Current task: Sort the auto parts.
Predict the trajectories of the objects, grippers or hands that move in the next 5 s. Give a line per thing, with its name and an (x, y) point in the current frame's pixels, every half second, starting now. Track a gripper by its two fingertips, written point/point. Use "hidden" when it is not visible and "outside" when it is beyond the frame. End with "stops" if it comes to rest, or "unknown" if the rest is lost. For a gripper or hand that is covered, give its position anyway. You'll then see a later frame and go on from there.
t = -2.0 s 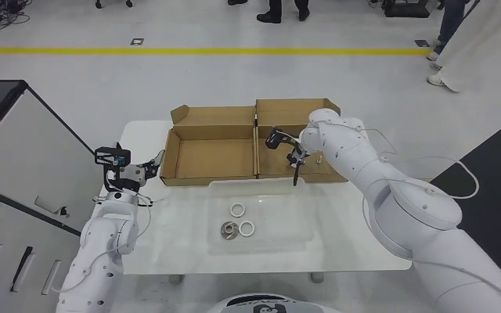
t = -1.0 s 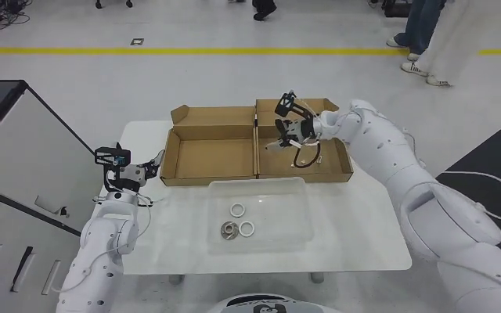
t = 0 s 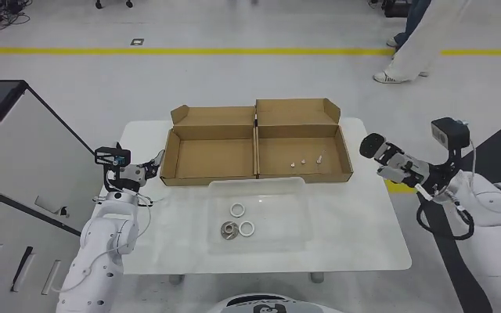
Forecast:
robot's left gripper: (115, 145)/(165, 152) (115, 145)/(165, 152) (127, 127)/(179, 147) (188, 127)/(221, 171) (227, 142)/(241, 191) (243, 161)/(248, 210) (248, 177)/(245, 225) (250, 177)/(245, 225) (250, 186)/(242, 234) (254, 185)/(247, 225) (245, 194)/(243, 213)

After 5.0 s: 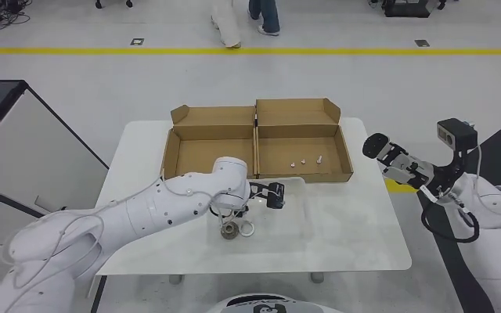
white metal ring: (237, 210) (237, 210) (237, 210) (237, 210) (237, 209) (241, 206) (247, 200) (247, 191) (238, 174) (230, 158) (228, 154)
robot's left gripper: (245, 194)/(243, 213) (240, 196)/(239, 210) (239, 199)/(238, 209) (237, 198)/(237, 208) (237, 204)/(237, 206) (242, 197)/(242, 198) (249, 191)/(249, 191) (248, 184)/(248, 184) (239, 172)/(239, 172) (234, 144)/(234, 144) (235, 144)/(234, 145)

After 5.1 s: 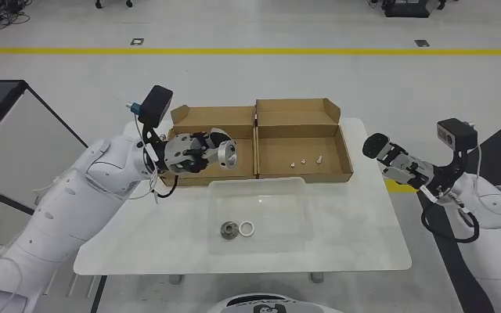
white metal ring: (228, 154) (197, 134) (166, 120) (168, 127) (173, 134) (178, 142) (155, 139) (119, 132) (134, 128) (207, 113) (247, 117)
robot's left gripper: (235, 144)/(234, 145) (218, 128)/(218, 129) (168, 101)/(167, 101) (199, 125)/(199, 126) (160, 108)/(159, 108) (160, 120)/(159, 120) (190, 133)/(190, 134) (134, 116)/(133, 117) (143, 115)/(143, 115) (220, 99)/(220, 99) (249, 110)/(249, 111)

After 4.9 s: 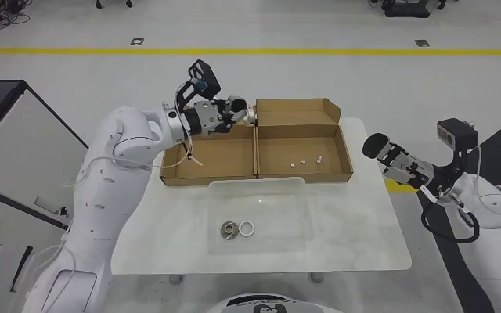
white metal ring: (248, 115) (240, 124) (224, 133) (225, 131) (225, 131) (226, 147) (228, 157) (229, 161) stops
robot's left gripper: (247, 108)/(247, 108) (236, 115)/(236, 115) (225, 124)/(225, 124) (225, 123)/(225, 124) (225, 123)/(225, 124) (225, 140)/(225, 140) (229, 151)/(229, 151) (228, 154)/(228, 157) (224, 130)/(228, 165) (223, 114)/(228, 153) (225, 123)/(231, 165)

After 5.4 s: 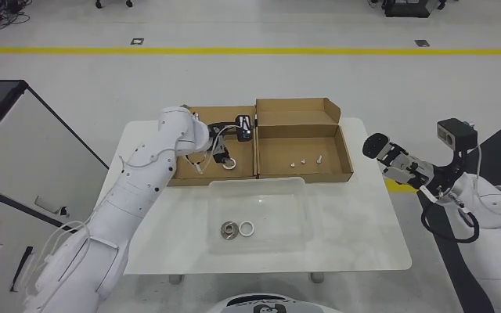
white metal ring: (247, 228) (247, 228) (247, 228) (247, 228) (247, 228) (247, 228) (247, 228) (247, 228) (247, 228) (255, 226) (264, 222)
robot's left gripper: (226, 124)/(231, 166) (250, 144)/(257, 191) (247, 176)/(250, 224) (250, 184)/(251, 232) (258, 189)/(258, 236) (253, 207)/(254, 225) (248, 214)/(249, 229) (247, 216)/(247, 231) (246, 217)/(247, 231) (247, 224)/(247, 224) (264, 215)/(264, 216)

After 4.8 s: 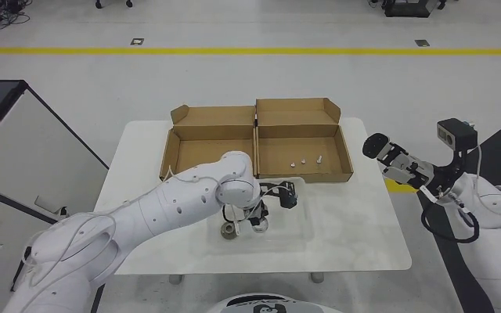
white metal ring: (260, 225) (270, 219) (269, 198) (249, 173) (226, 154) (210, 146) (152, 133) (140, 128) (156, 131) (159, 131) (161, 131)
robot's left gripper: (259, 218)/(259, 219) (270, 212)/(270, 213) (269, 192)/(269, 192) (254, 166)/(254, 167) (231, 140)/(230, 141) (225, 136)/(225, 137) (173, 124)/(172, 124) (149, 113)/(148, 113) (182, 125)/(181, 125) (139, 105)/(138, 106) (186, 128)/(186, 128)

